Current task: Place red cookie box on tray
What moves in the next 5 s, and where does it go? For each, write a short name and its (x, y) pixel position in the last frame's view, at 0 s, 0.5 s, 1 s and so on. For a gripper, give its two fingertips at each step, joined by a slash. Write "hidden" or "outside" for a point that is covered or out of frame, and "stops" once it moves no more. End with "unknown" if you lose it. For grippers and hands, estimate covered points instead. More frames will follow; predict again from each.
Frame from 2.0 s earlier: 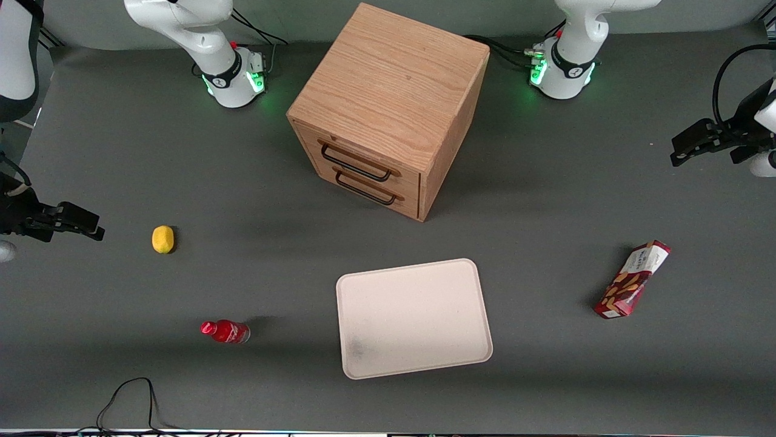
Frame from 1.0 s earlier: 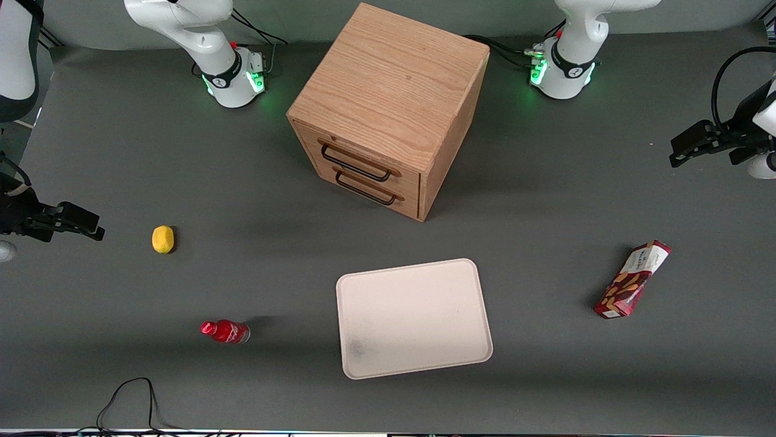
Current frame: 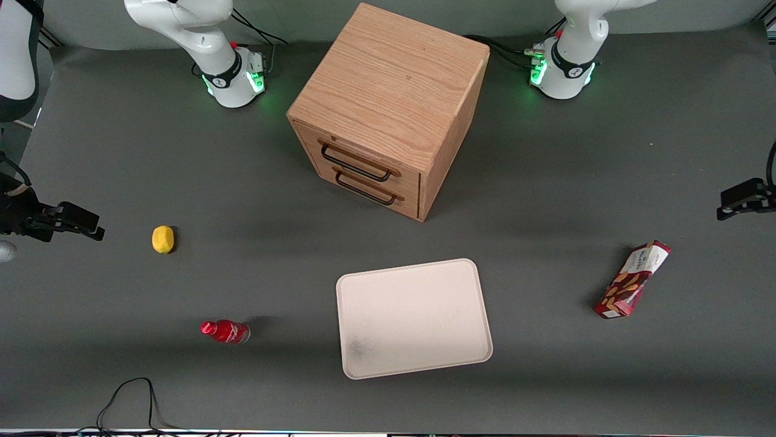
red cookie box: (633, 279) (633, 279) (633, 279) (633, 279) (633, 279) (633, 279) (635, 281) (637, 283) (660, 276) (686, 267) (681, 259)
gripper: (722, 216)/outside (727, 221)/outside (722, 221)/(775, 251) (693, 253)/(738, 281) (647, 270)/(684, 295) (627, 274)/(659, 296) (626, 278)/(650, 295) (636, 286)/(638, 287) (647, 283)/(649, 284) (686, 272)/(687, 273) (716, 256)/(717, 257)

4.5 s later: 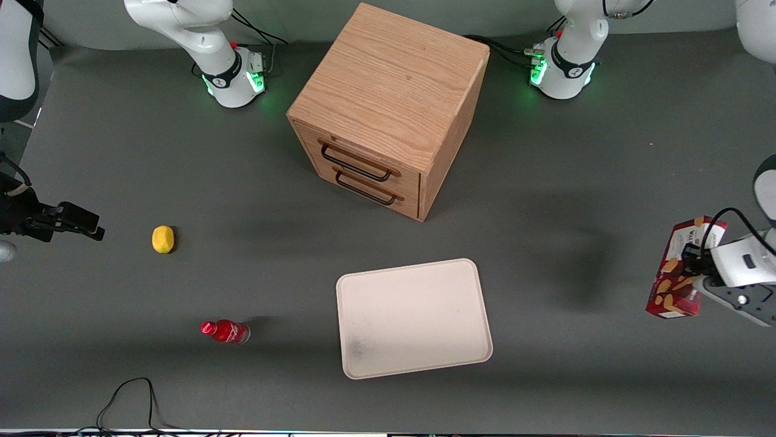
red cookie box: (686, 267) (681, 259) (676, 251) (654, 247) (573, 260) (508, 273) (485, 283) (475, 298) stops
gripper: (685, 272)/(687, 273) (715, 256)/(717, 257) (714, 250)/(716, 251) (652, 253)/(654, 253) (571, 267)/(573, 267) (502, 278)/(504, 278) (481, 289)/(482, 289) (472, 305)/(473, 305) (472, 307)/(474, 307) (468, 308)/(482, 307) (461, 310)/(497, 306)

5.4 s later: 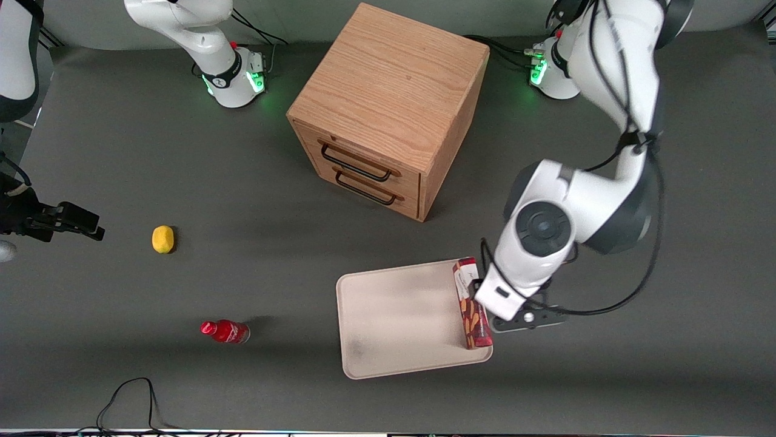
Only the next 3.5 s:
gripper: (486, 296)/(527, 289) (564, 256)/(616, 249) (664, 226)/(725, 227) (710, 228)/(771, 232) (688, 215)/(745, 218) (677, 187)/(733, 189) (671, 176)/(727, 177) (670, 174)/(726, 173)

